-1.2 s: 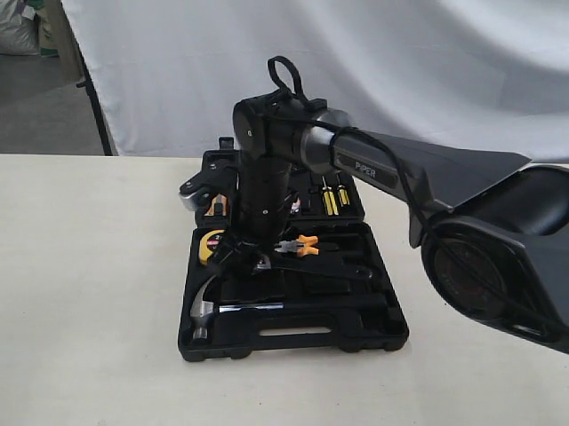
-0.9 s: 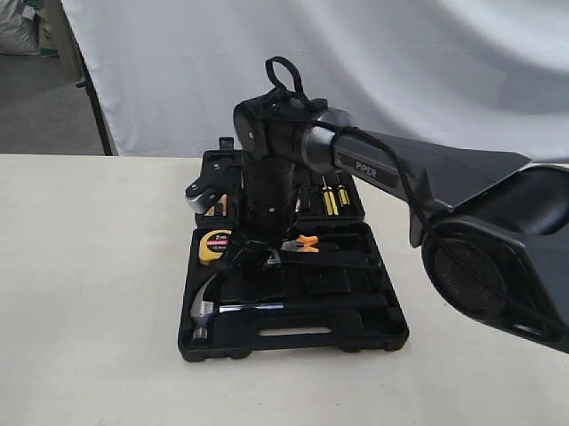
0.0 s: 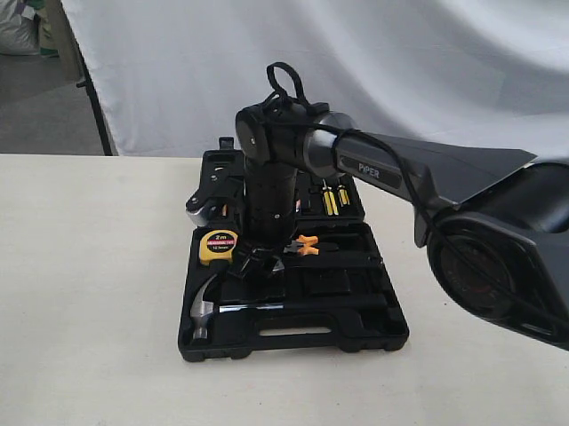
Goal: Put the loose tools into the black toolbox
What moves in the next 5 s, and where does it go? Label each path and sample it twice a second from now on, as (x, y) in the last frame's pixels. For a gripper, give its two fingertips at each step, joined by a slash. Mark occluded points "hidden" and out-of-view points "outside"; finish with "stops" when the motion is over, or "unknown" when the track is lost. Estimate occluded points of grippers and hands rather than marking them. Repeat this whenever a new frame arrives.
adjustable wrench with black handle: (309, 262) (304, 270) (300, 275) stops
robot's right gripper: (254, 286)/(270, 260) (242, 263)/(264, 230) (257, 279)/(258, 279) (260, 250)/(260, 249) (342, 236)/(342, 236) (395, 233)/(395, 233) (391, 226)/(391, 226) (435, 276)/(436, 276) (520, 349)/(520, 349) (542, 345)/(542, 345) outside

